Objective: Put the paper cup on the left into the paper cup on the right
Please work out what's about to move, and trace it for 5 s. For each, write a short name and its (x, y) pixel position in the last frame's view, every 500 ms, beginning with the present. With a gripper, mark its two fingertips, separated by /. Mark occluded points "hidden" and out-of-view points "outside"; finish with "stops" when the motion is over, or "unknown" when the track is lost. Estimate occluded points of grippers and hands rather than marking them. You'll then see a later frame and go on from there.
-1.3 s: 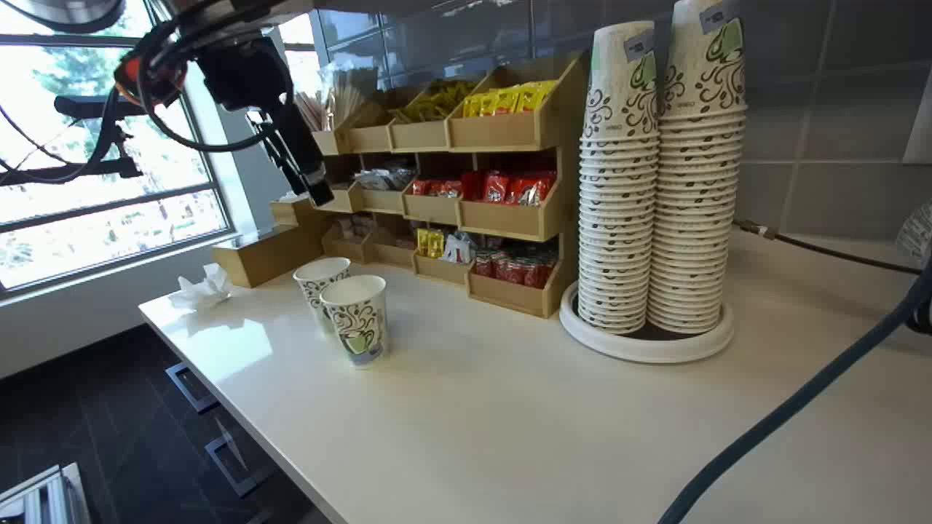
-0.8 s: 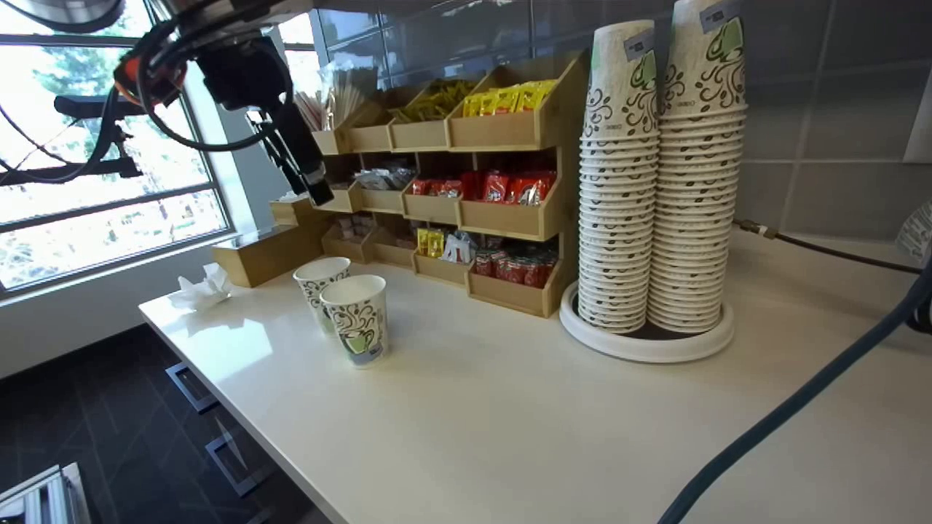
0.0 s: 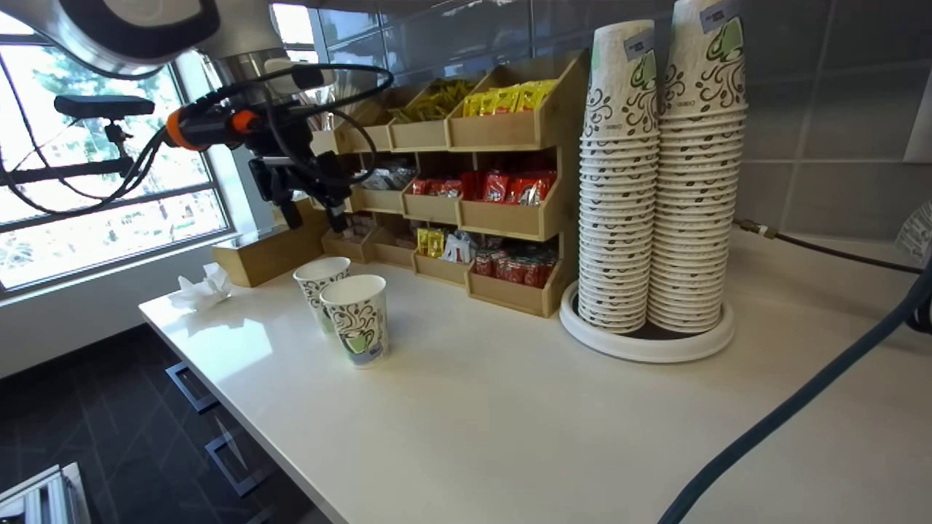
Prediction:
patterned white paper cup: (329, 297) (329, 297) (329, 297) (330, 297) (335, 266) (334, 222) (326, 208) (320, 224) (321, 241) (327, 249) (333, 251)
gripper: (341, 231)/(300, 228) (364, 246)/(320, 245) (363, 269)/(332, 267) (351, 276)/(345, 275) (351, 245)/(350, 245) (344, 188)/(342, 188) (339, 165)/(337, 165) (334, 192)/(332, 192) (337, 212)/(336, 211) (344, 220)/(342, 219) (355, 221)/(353, 221)

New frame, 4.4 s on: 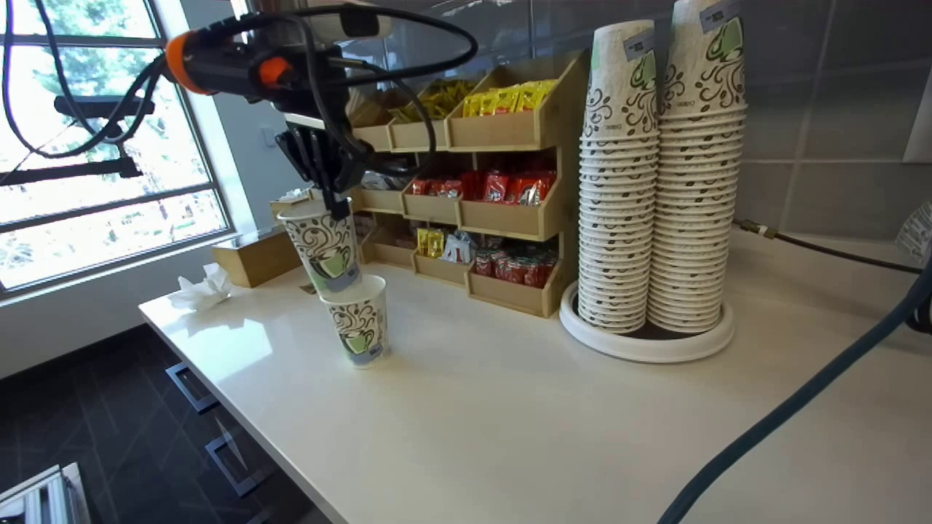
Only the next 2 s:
patterned white paper cup: (326, 249) (332, 250) (338, 252) (349, 291) (354, 311)
gripper: (342, 219)/(340, 219) (354, 220)/(352, 219) (355, 225)/(353, 224) (361, 231)/(349, 226) (375, 228)/(337, 214)

